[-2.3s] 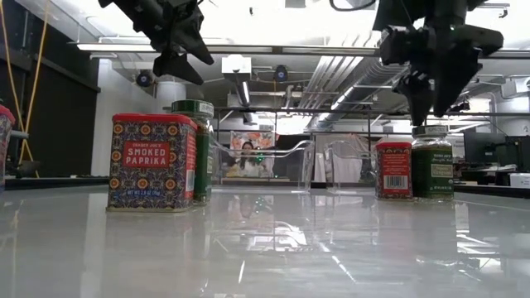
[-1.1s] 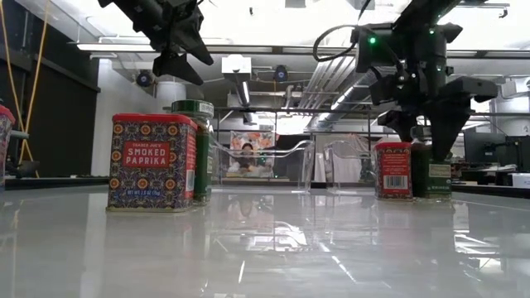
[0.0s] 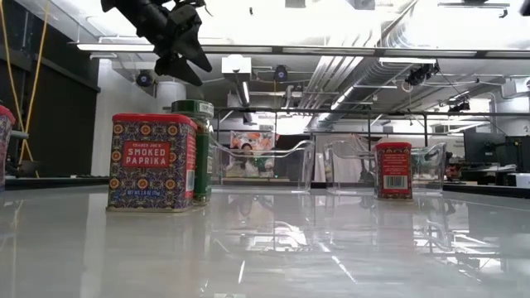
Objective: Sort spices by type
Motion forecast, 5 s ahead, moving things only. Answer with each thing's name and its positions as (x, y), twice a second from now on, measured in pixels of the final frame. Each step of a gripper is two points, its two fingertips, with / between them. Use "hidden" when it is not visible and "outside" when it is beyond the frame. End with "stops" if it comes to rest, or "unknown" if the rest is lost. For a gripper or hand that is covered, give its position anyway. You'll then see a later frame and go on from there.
robot's left gripper: (201, 85)/(210, 72) (201, 85)/(210, 72) (201, 85)/(210, 72) (201, 85)/(210, 72) (199, 87)/(208, 73) (214, 73)/(224, 53) (222, 62)/(233, 40) (227, 57)/(236, 35) (226, 59)/(236, 38) stops
robot's right gripper: outside outside outside outside (468, 11)/(469, 31) (375, 113)/(375, 113) (362, 143)/(362, 143) (363, 142)/(363, 142) (370, 143)/(370, 143) (378, 150)/(378, 150) (384, 152)/(384, 152)

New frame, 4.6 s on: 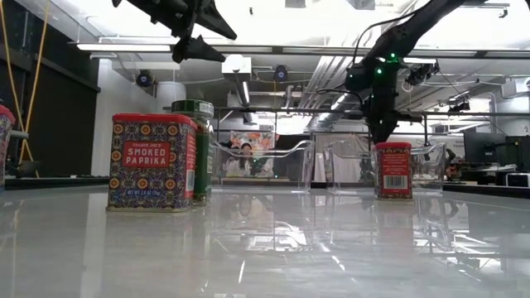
robot's left gripper: (225, 60)/(235, 40) (225, 60)/(235, 40) (225, 60)/(235, 41) (225, 61)/(235, 41) (225, 61)/(234, 41) (224, 61)/(234, 41) (222, 64)/(232, 45) (222, 64)/(232, 45) (222, 64)/(232, 45) (215, 73)/(225, 55) (190, 58)/(194, 30)
robot's right gripper: (378, 152)/(378, 152) (385, 152)/(385, 152) (394, 151)/(394, 151) (382, 134)/(382, 134) (361, 136)/(361, 136) (386, 145)/(386, 145) (380, 147)/(380, 147) (389, 156)/(389, 156) (402, 153)/(402, 153) (402, 134)/(402, 134) (343, 70)/(343, 70)

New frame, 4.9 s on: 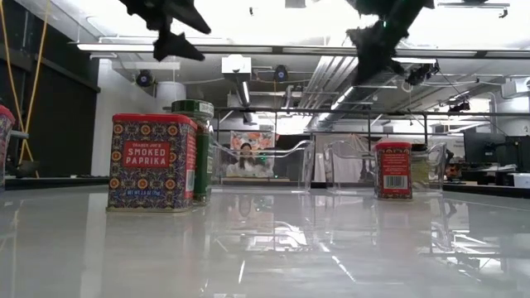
orange spice jar with black lid: hidden hidden hidden hidden hidden hidden (259, 78) (341, 105) (345, 129) (339, 140) (336, 142)
robot's left gripper: (203, 59)/(208, 34) (149, 89)/(168, 81) (126, 129)/(150, 130) (124, 147)/(150, 148) (119, 156)/(137, 157) (150, 138)/(162, 137) (253, 74)/(262, 68) (328, 100)/(337, 93) (331, 130)/(342, 126) (328, 131)/(338, 128) (329, 137)/(339, 133)
robot's right gripper: (352, 85)/(352, 85) (324, 63)/(324, 64) (316, 77)/(321, 83) (315, 77)/(324, 86) (315, 78)/(324, 86) (316, 67)/(323, 77) (339, 27)/(347, 38) (339, 21)/(348, 33) (358, 50)/(370, 57) (357, 126)/(357, 126) (355, 130)/(355, 130)

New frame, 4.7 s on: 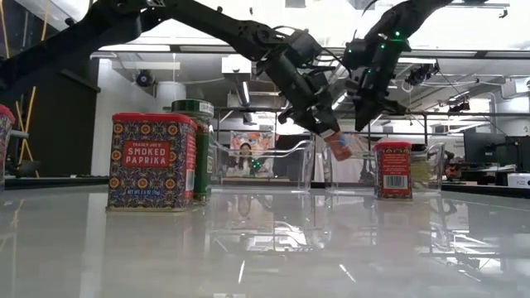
orange spice jar with black lid: (335, 141) (337, 143) (340, 145) (339, 149) (345, 166) stops
robot's left gripper: (324, 133)/(334, 130) (330, 135)/(340, 132) (329, 135)/(339, 133) (329, 135)/(343, 132) (330, 139)/(345, 135) (318, 138)/(332, 137) (285, 90)/(297, 86) (246, 67)/(258, 55) (222, 68)/(236, 54) stops
robot's right gripper: (357, 132)/(357, 132) (356, 139)/(356, 139) (351, 148)/(351, 148) (350, 153)/(350, 153) (348, 153)/(348, 153) (345, 152)/(345, 152) (342, 116)/(342, 116) (337, 131)/(337, 131) (330, 139)/(330, 139) (335, 136)/(340, 139) (341, 145)/(341, 148)

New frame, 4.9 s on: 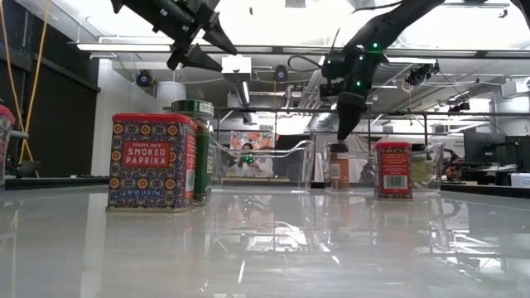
orange spice jar with black lid: (340, 166) (348, 167) (357, 167) (365, 167) (382, 167) hidden hidden hidden hidden hidden hidden
robot's left gripper: (223, 69)/(236, 55) (220, 73)/(233, 59) (220, 73)/(233, 60) (220, 73)/(233, 60) (220, 73)/(233, 60) (220, 73)/(233, 59) (216, 67)/(228, 53) (201, 67)/(214, 54) (196, 75)/(208, 62) stops
robot's right gripper: (340, 142)/(340, 143) (339, 155)/(338, 155) (336, 159)/(337, 158) (363, 160)/(368, 159) (377, 157)/(387, 156) (374, 157)/(391, 156) (377, 146)/(393, 144) (353, 85)/(368, 95) (396, 93)/(420, 103) (369, 139)/(405, 145) (366, 162)/(402, 165)

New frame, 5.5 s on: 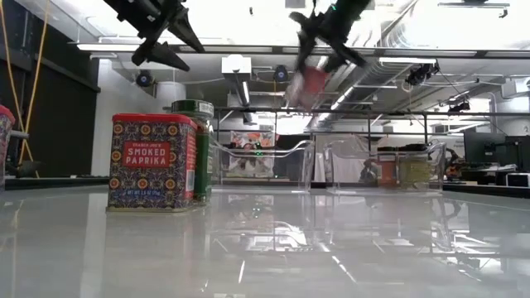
red patterned paprika tin: (307, 89) (287, 139) (287, 163) (282, 169) (284, 169) (288, 169) (291, 169) (292, 169) (292, 169) (296, 169) (297, 169)
robot's left gripper: (189, 69)/(203, 54) (191, 63)/(205, 46) (193, 62)/(206, 44) (190, 65)/(203, 46) (188, 68)/(200, 51) stops
robot's right gripper: (296, 76)/(312, 85) (278, 129)/(293, 133) (282, 155)/(299, 157) (273, 152)/(298, 155) (258, 125)/(279, 132) (259, 154)/(260, 154) (277, 163)/(277, 163) (269, 151)/(269, 151) (275, 156)/(275, 156) (283, 158)/(283, 158) (272, 146)/(272, 146)

